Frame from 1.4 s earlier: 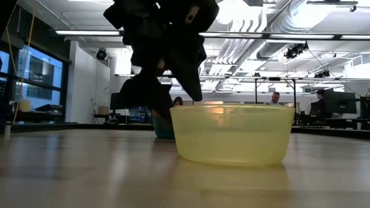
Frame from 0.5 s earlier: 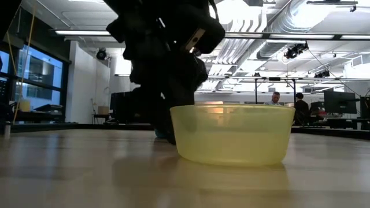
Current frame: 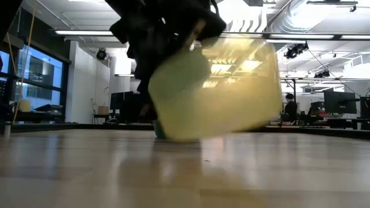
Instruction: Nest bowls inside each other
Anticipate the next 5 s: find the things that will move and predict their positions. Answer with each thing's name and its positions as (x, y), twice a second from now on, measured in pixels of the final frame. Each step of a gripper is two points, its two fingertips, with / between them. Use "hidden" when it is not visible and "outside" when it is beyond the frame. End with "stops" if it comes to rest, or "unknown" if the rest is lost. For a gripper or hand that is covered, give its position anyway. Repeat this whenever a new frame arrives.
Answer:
yellow translucent bowl: (216, 90) (202, 90) (188, 89) (173, 88) (176, 95) (179, 102) (179, 109) (180, 112) stops
robot's left gripper: (193, 140)/(194, 138) (183, 101)/(183, 100) (166, 89)/(166, 89) (162, 98)/(162, 98) (171, 102)/(171, 102) (167, 104)/(167, 104) (166, 105)/(172, 103) (148, 85)/(153, 79) (104, 52)/(96, 37) (29, 73)/outside outside

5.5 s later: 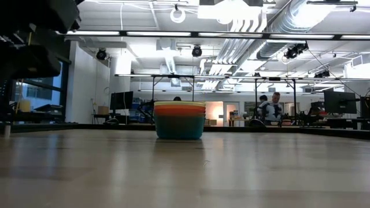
pink translucent bowl: hidden hidden hidden hidden (172, 57) (178, 73) (181, 87) (182, 97) (184, 92) (185, 93) (187, 99)
robot's left gripper: outside outside (14, 141)/(12, 141) (104, 116)/(104, 116) (164, 78)/(164, 78) (170, 74)/(170, 74) (170, 100)/(170, 100) (170, 99)/(170, 99) (172, 98)/(172, 98) (172, 98)/(172, 98) (174, 104)/(174, 104)

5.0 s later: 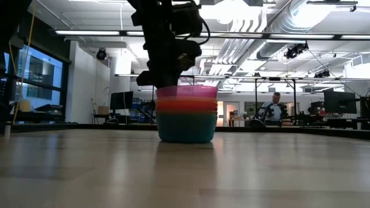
pink translucent bowl: (187, 99) (194, 102) stops
robot's left gripper: (174, 104)/(174, 104) (184, 101)/(186, 100) (182, 97)/(190, 92) (200, 27)/(203, 17) outside outside outside outside outside outside outside

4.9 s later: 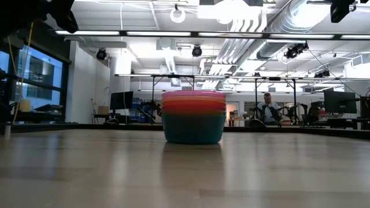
robot's left gripper: outside outside outside outside (83, 19)/(66, 8) (85, 34)/(70, 24) stops
robot's right gripper: outside outside (294, 19)/(289, 27) (297, 28)/(291, 34) (296, 52)/(291, 57) (295, 51)/(290, 57) (294, 51)/(289, 57) (292, 54)/(288, 59) (291, 56)/(288, 60) (293, 64)/(290, 67) (294, 63)/(290, 67)

